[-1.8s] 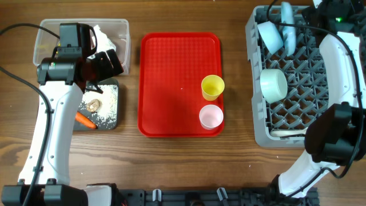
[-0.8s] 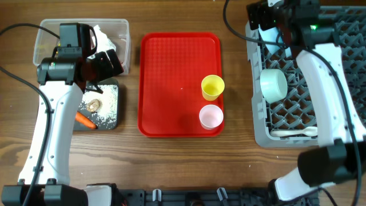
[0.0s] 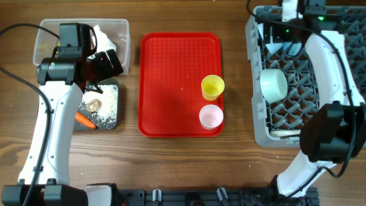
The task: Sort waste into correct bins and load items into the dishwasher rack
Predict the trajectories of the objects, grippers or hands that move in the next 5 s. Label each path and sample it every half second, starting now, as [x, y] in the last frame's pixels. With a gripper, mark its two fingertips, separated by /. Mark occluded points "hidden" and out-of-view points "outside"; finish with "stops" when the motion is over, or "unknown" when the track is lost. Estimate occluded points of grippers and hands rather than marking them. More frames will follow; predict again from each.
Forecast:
light blue plate: [295, 30] [301, 30] stops
robot's left gripper: [87, 76]/[116, 64] [87, 76]/[116, 64] [87, 76]/[116, 64] [87, 76]/[117, 64] [90, 72]/[119, 61] [128, 57]/[155, 51] [170, 57]/[198, 60] [181, 62]/[209, 69] [180, 74]/[208, 82] [186, 69]/[211, 77] [189, 79]/[205, 83]
robot's right gripper: [266, 33]/[295, 29] [269, 31]/[298, 31] [240, 49]/[269, 45] [233, 63]/[261, 59] [268, 58]/[302, 59] [294, 73]/[337, 75] [296, 95]/[338, 100] stops

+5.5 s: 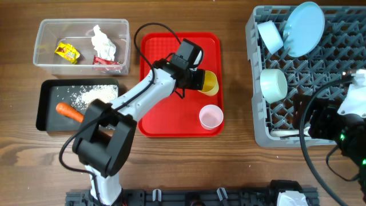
yellow cup: [208, 83] [209, 71] [206, 63] [200, 57] [198, 55] [198, 54] [198, 54] [209, 47] [235, 45] [285, 58] [319, 80]
robot's left gripper: [199, 81]/[199, 81] [197, 65]/[197, 65] [193, 61]/[193, 61] [191, 53]/[191, 53] [192, 54]/[192, 54] [192, 53]/[192, 53] [193, 53]/[193, 53] [192, 54]/[193, 54] [191, 52]/[193, 52] [177, 51]/[192, 47] [169, 48]/[187, 44]
robot's right gripper: [294, 96]/[336, 101] [273, 81]/[308, 80] [232, 73]/[246, 61] [218, 65]/[226, 49] [202, 60]/[210, 50] [201, 61]/[208, 52] [195, 63]/[200, 56] [198, 61]/[203, 54] [229, 48]/[235, 46] [288, 67]/[301, 74] [325, 82]/[341, 95]

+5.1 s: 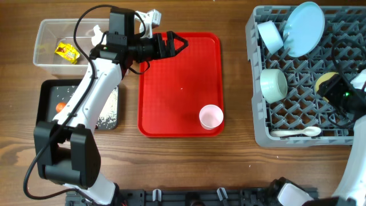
light blue plate: [304, 29] [304, 29] [304, 29] [304, 29] [304, 29] [304, 29] [305, 29] [309, 27] stops
yellow cup: [328, 86] [318, 89] [309, 92] [308, 92] [307, 93] [307, 93] [306, 91] [305, 88] [301, 86] stops
light blue bowl: [271, 37] [271, 37] [271, 37] [271, 37] [271, 37] [271, 37] [271, 36] [276, 31] stops
mint green bowl: [273, 86] [273, 86] [273, 86] [273, 86] [273, 86] [273, 86] [273, 84] [271, 78] [271, 76] [271, 76] hidden
white spoon: [296, 132] [296, 132] [296, 132] [296, 132] [296, 132] [296, 132] [295, 131] [288, 128] [285, 126] stops
robot's right gripper: [322, 85]/[338, 99] [312, 87]/[327, 99] [304, 91]/[319, 102] [301, 87]/[322, 103] [305, 95]/[326, 110] [307, 96]/[328, 111] [315, 95]/[337, 112] [317, 77]/[337, 96] [311, 61]/[333, 80] [225, 97]/[249, 97] [233, 109]/[258, 110]

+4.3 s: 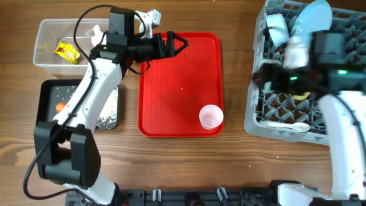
mint green bowl: [271, 76] hidden hidden hidden hidden hidden hidden [274, 83] stops
white spoon: [285, 126] [285, 126] [285, 126] [286, 126] [287, 127] [289, 128] [291, 130] [293, 131] stops
robot's left gripper: [168, 47]/[187, 44] [167, 52]/[186, 47] [164, 55]/[184, 49] [164, 55]/[184, 49] [161, 58]/[182, 51] [161, 57]/[182, 51] [161, 57]/[182, 51] [160, 62]/[181, 55] [169, 74]/[192, 72] [184, 91]/[206, 94] [189, 103]/[207, 109]
robot's right gripper: [250, 79]/[275, 83] [230, 107]/[255, 108] [244, 114]/[271, 116] [250, 116]/[277, 120] [254, 117]/[282, 123] [258, 118]/[286, 125] [261, 119]/[289, 125] [254, 75]/[287, 80] [251, 82]/[285, 83] [266, 77]/[300, 83] [277, 74]/[311, 84]

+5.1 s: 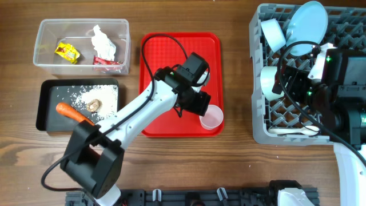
pink cup: [211, 117] [206, 113] [208, 112] [208, 100] [206, 86] [205, 73] [203, 62] [202, 58] [202, 56] [202, 55] [203, 52]
robot's left gripper: [189, 104]/[206, 110] [196, 108]/[197, 108] [199, 107]/[199, 107] [195, 95]/[195, 95] [208, 91]/[208, 91] [191, 59]/[191, 59] [191, 52]/[191, 53] [190, 47]/[190, 47] [190, 43]/[190, 43] stops
robot's right gripper: [277, 74]/[311, 84] [277, 75]/[311, 85] [268, 78]/[301, 85] [269, 87]/[303, 87] [250, 81]/[278, 76] [226, 69]/[234, 51] [224, 65]/[219, 48] [213, 72]/[206, 52] [206, 74]/[200, 57] [204, 66]/[200, 49] [205, 66]/[200, 50]

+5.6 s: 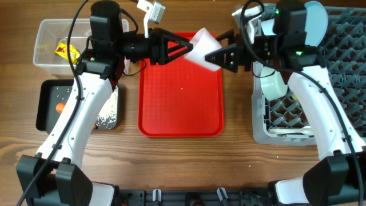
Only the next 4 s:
pink cup: [204, 50] [267, 48] [319, 100] [320, 106] [317, 108] [314, 114] [312, 120] [309, 122] [308, 122]
robot's left gripper: [188, 42]/[192, 47] [171, 50]/[188, 49] [160, 53]/[181, 49] stops
robot's right gripper: [206, 57]/[206, 47] [268, 51]/[281, 55] [311, 93]/[329, 104] [310, 102]/[329, 112] [309, 103]/[327, 113] [306, 107]/[324, 118] [311, 111]/[328, 122] [307, 107]/[333, 125] [314, 118]/[318, 120]

